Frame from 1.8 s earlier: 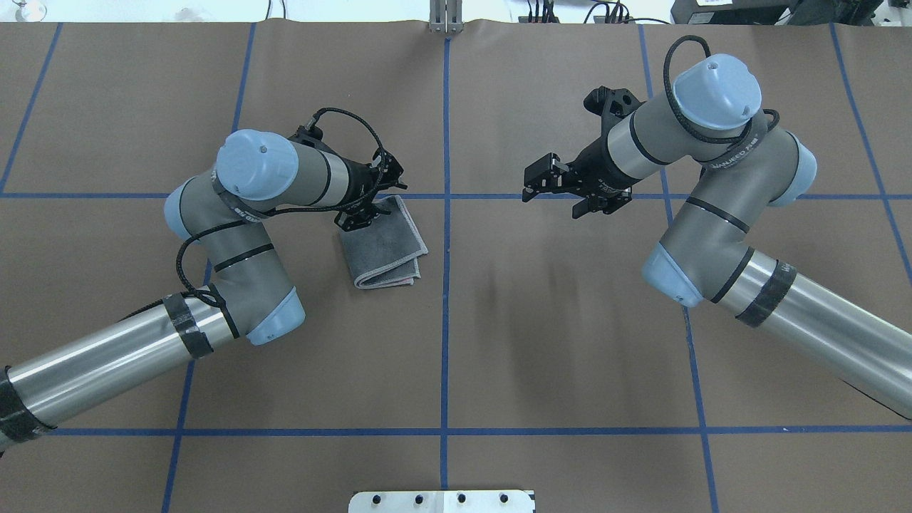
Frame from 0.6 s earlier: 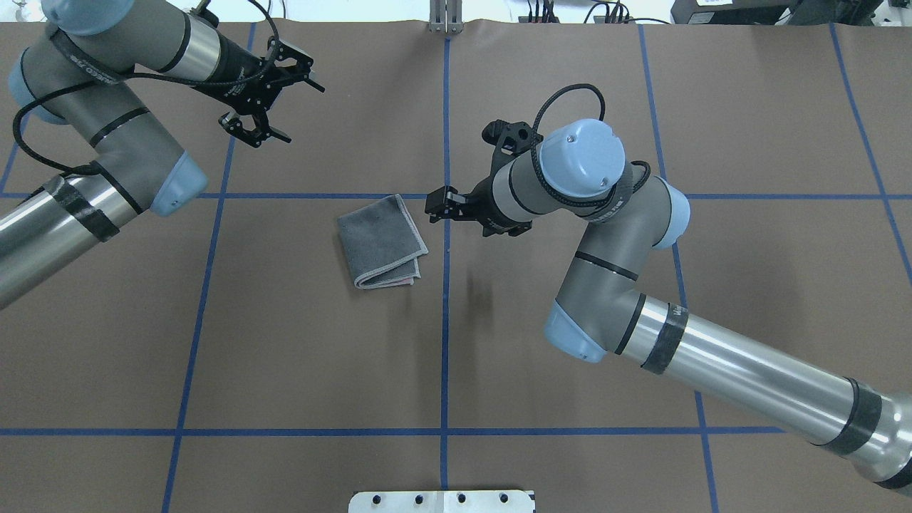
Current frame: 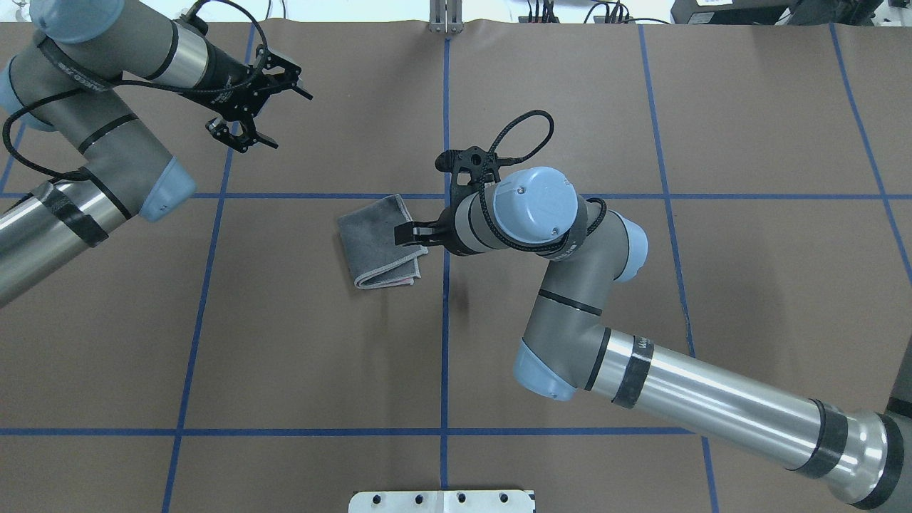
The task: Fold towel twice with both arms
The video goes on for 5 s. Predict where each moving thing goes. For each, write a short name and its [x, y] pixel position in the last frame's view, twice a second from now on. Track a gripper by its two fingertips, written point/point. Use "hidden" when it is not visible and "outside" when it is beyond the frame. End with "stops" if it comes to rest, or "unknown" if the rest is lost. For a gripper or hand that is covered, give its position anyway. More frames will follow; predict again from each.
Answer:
robot's left gripper: [278, 144]/[309, 100] [267, 146]/[299, 104] [261, 146]/[293, 104] [257, 145]/[290, 103] [256, 143]/[288, 102] [253, 139]/[284, 98] [247, 134]/[279, 92] [245, 134]/[277, 91] [245, 134]/[277, 91] [246, 135]/[279, 92] [286, 152]/[321, 110]
robot's right gripper: [407, 240]/[456, 239] [395, 235]/[444, 231] [396, 235]/[436, 229] [400, 240]/[434, 234] [403, 246]/[426, 242] [412, 244]/[413, 244] [404, 241]/[405, 241] [419, 256]/[420, 256] [405, 265]/[426, 261] [387, 247]/[437, 240] [424, 194]/[473, 192]

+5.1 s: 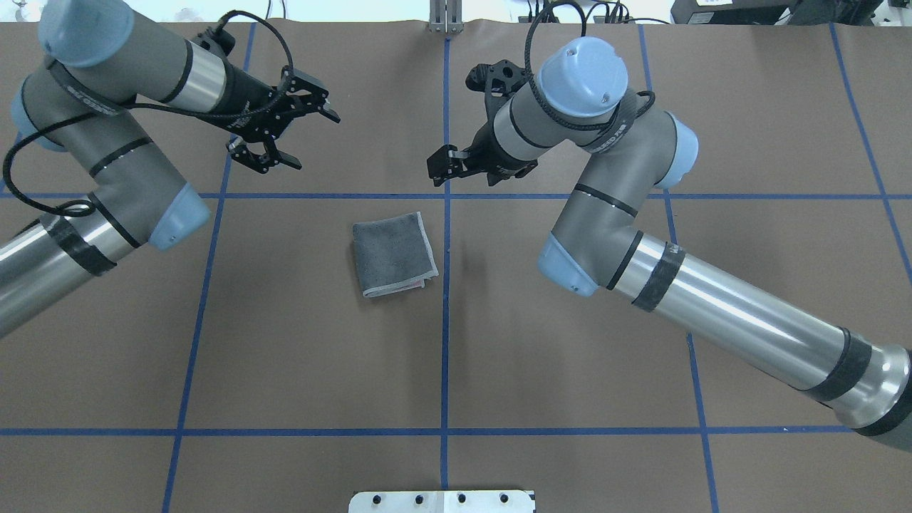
robot's left gripper: [303, 165]/[339, 124] [359, 222]/[396, 186] [366, 244]/[403, 212] [363, 246]/[400, 214] [355, 242]/[393, 212] [307, 176]/[345, 142] [165, 113]/[207, 90] [11, 84]/[67, 85] outside outside outside
robot's right gripper: [438, 182]/[487, 181] [487, 157]/[537, 154] [496, 155]/[545, 152] [499, 156]/[548, 153] [500, 156]/[549, 153] [531, 133]/[581, 133] [639, 107]/[692, 101] [758, 102]/[813, 80] [893, 116]/outside outside outside

